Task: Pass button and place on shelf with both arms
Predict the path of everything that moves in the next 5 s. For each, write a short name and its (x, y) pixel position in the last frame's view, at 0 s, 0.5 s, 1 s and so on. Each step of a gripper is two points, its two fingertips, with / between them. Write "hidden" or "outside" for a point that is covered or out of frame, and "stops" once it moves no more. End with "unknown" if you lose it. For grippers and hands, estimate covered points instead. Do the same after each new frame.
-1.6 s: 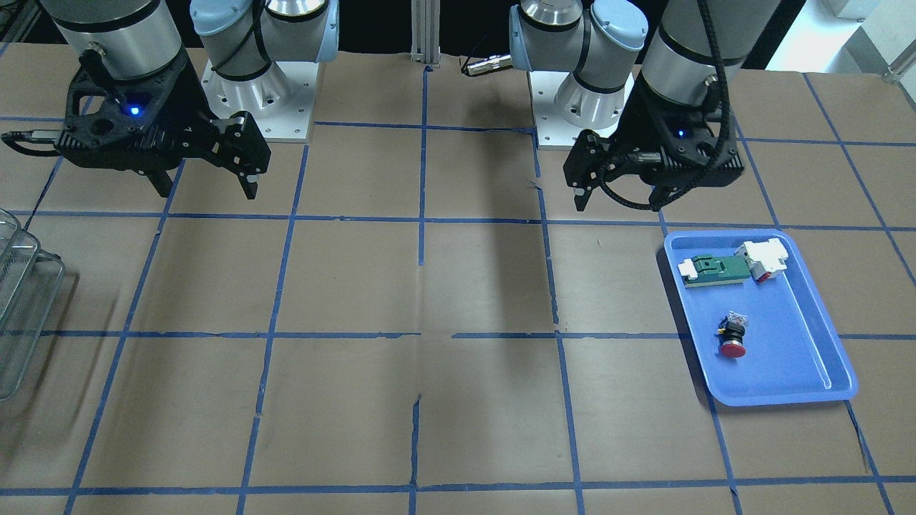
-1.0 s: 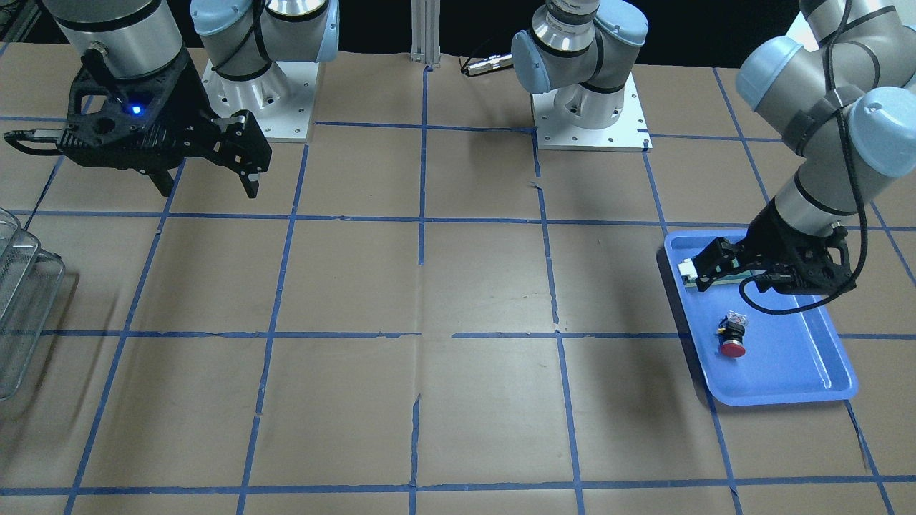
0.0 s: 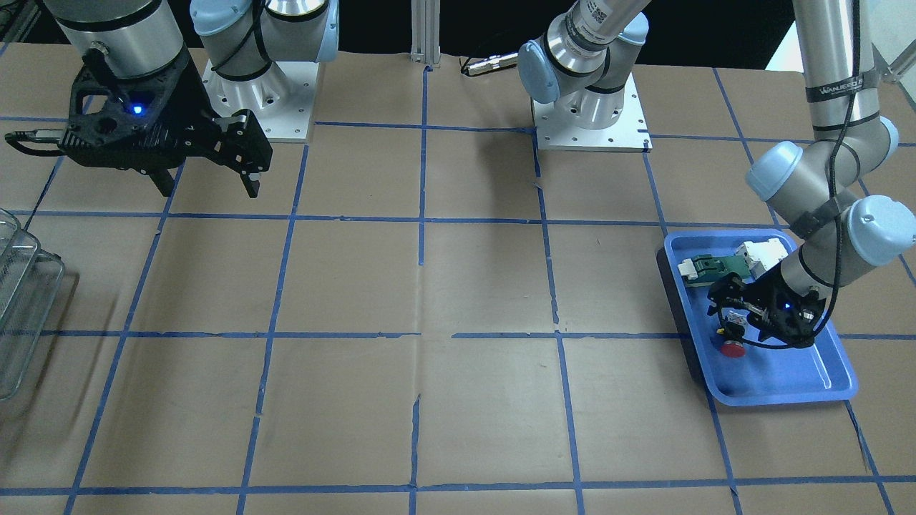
red push button: (733, 335) (733, 338) (733, 341) (676, 348) (557, 321) (443, 279) (353, 229) (311, 191) (299, 169) (291, 148) (286, 137)
robot's left gripper: (757, 336)/(710, 313) (741, 336)/(704, 316) (738, 340)/(718, 328) (698, 353)/(681, 332) (564, 333)/(556, 306) (434, 292)/(435, 265) (352, 244)/(360, 217) (332, 223)/(340, 196) (320, 204)/(329, 178) (311, 183)/(321, 157) (298, 163)/(310, 139)
robot's right gripper: (251, 191)/(174, 189) (251, 191)/(174, 189) (251, 190)/(175, 189) (251, 190)/(174, 189) (253, 171)/(177, 183) (242, 128)/(176, 168) (238, 109)/(193, 170) (244, 91)/(215, 152) (272, 89)/(249, 148) (284, 91)/(260, 150) (286, 90)/(261, 148)

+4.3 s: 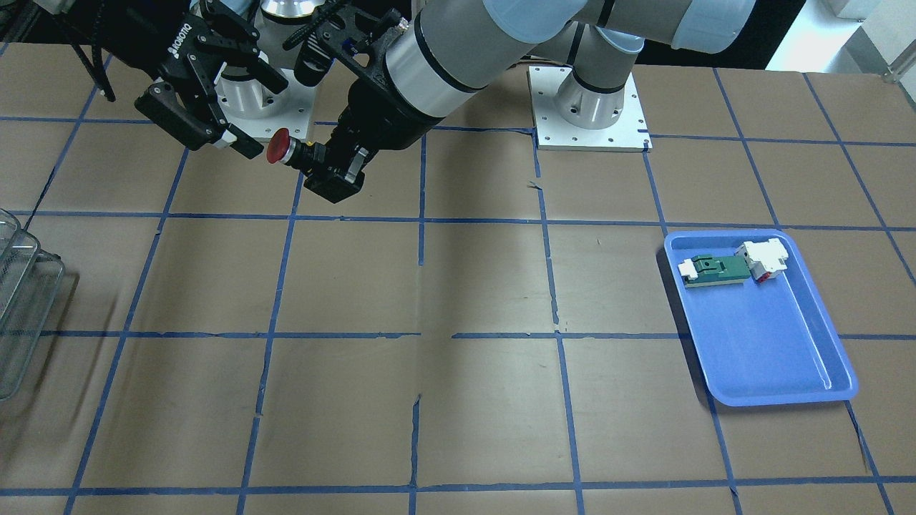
red push button: (292, 152) (288, 141) (284, 130) (280, 122) (279, 122) (267, 127) (169, 169) (90, 202) hidden hidden hidden
robot's left gripper: (313, 189)/(323, 163) (302, 168)/(313, 144) (296, 159)/(308, 135) (300, 161)/(312, 137) (291, 156)/(305, 130) (286, 162)/(313, 109) (366, 214)/(367, 148) (504, 264)/(470, 199) (605, 256)/(547, 206) (647, 231)/(581, 195) (682, 205)/(613, 182)
robot's right gripper: (283, 91)/(259, 150) (286, 90)/(261, 148) (285, 91)/(261, 148) (286, 112)/(275, 140) (286, 114)/(275, 141) (284, 114)/(273, 140) (229, 134)/(216, 159) (59, 199)/(40, 224) outside outside outside

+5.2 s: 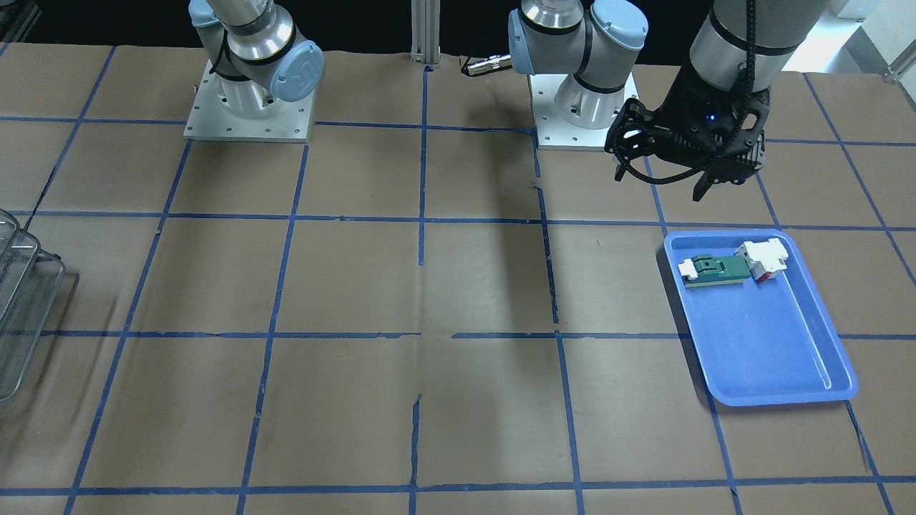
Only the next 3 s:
robot's left gripper: (691, 196)/(620, 178) (687, 190)/(618, 184) (667, 193)/(600, 191) (661, 200)/(592, 197) stops
robot's right gripper: outside outside (61, 141)/(5, 182) (202, 136)/(133, 170) (255, 180)/(177, 198) (257, 179)/(179, 186) (249, 166)/(171, 170)

